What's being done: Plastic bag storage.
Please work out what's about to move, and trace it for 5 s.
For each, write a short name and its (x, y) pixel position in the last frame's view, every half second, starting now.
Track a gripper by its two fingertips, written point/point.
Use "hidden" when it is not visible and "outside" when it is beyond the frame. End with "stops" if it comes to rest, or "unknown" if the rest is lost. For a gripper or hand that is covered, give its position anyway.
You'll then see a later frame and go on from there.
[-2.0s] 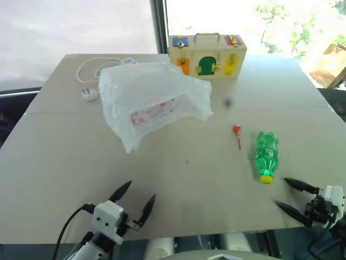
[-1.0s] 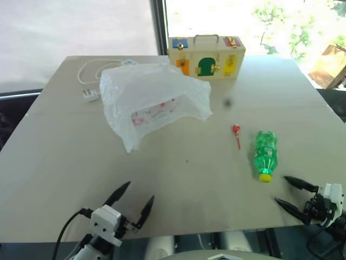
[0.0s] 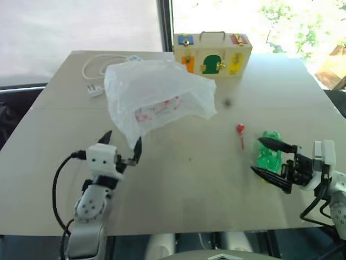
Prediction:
white plastic bag: (156, 96) (156, 96) (157, 95) (161, 93) (161, 92) (161, 92) (165, 98) (165, 98) (156, 95) (157, 97) (159, 100)
green plastic bottle: (269, 155) (269, 155) (269, 155) (269, 155) (267, 148) (248, 132) (192, 119) (148, 106) (131, 108) (129, 107) (132, 105)
red lollipop: (241, 134) (241, 134) (241, 134) (241, 134) (241, 134) (241, 134) hidden hidden (237, 133) (233, 132) (212, 122)
left gripper: (112, 130)/(141, 136) (123, 127)/(136, 127) (132, 124)/(135, 122) (141, 120)/(144, 118) (142, 121)/(145, 119) (149, 126)/(151, 124) (167, 136)/(170, 136) (169, 136)/(172, 135) (163, 135)/(166, 134) (170, 139)/(173, 139) (175, 148)/(177, 148)
right gripper: (250, 166)/(257, 139) (245, 161)/(254, 135) (257, 140)/(273, 120) (263, 151)/(283, 140) (256, 151)/(276, 141) (234, 143)/(255, 134) (187, 129)/(204, 118) (172, 110)/(184, 99) (208, 119)/(221, 109) (225, 127)/(234, 122) (205, 118)/(208, 113)

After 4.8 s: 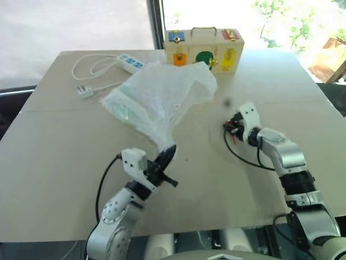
white plastic bag: (160, 100) (157, 100) (155, 103) (153, 103) (146, 107) (143, 110) (143, 110) (143, 109) (146, 110) (147, 109) (154, 105)
green plastic bottle: (130, 106) (135, 103) (136, 102) (136, 102) (131, 101) (130, 100) (130, 100) (130, 100) (133, 100) stops
red lollipop: (231, 132) (184, 107) (178, 135) (178, 144) (177, 145) (177, 145) (177, 145) (155, 118) (148, 129) (150, 122) (150, 116)
left gripper: (174, 145)/(176, 145) (176, 153)/(178, 152) (173, 153)/(175, 153) (169, 151)/(171, 151) (143, 158)/(145, 158) (129, 152)/(131, 153) (125, 152)/(127, 152) (126, 151)/(128, 151) (129, 155)/(130, 155) (136, 150)/(138, 151) (138, 131)/(140, 131)
right gripper: (223, 126)/(227, 123) (178, 107)/(181, 98) (192, 121)/(202, 107) (200, 100)/(212, 91) (198, 132)/(207, 117) (187, 152)/(193, 137) (185, 148)/(187, 146) (165, 122)/(166, 119) (176, 142)/(181, 126) (203, 116)/(213, 105) (206, 111)/(212, 104)

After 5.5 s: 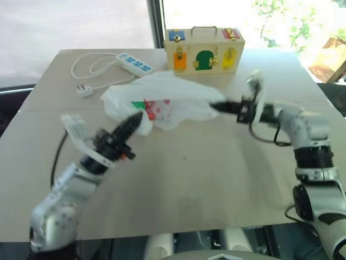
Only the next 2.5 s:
white plastic bag: (161, 101) (180, 82) (201, 66) (213, 78) (219, 78) (218, 78)
green plastic bottle: (136, 100) (160, 98) (184, 99) (187, 100) stops
left gripper: (141, 111)/(143, 112) (116, 52)/(118, 52) (97, 0)/(101, 0) (104, 49)/(106, 49) (115, 117)/(125, 121) (125, 152)/(144, 159)
right gripper: (210, 105)/(210, 103) (238, 43)/(240, 42) (265, 0)/(268, 0) (253, 71)/(253, 68) (272, 114)/(276, 109) (263, 159)/(273, 145)

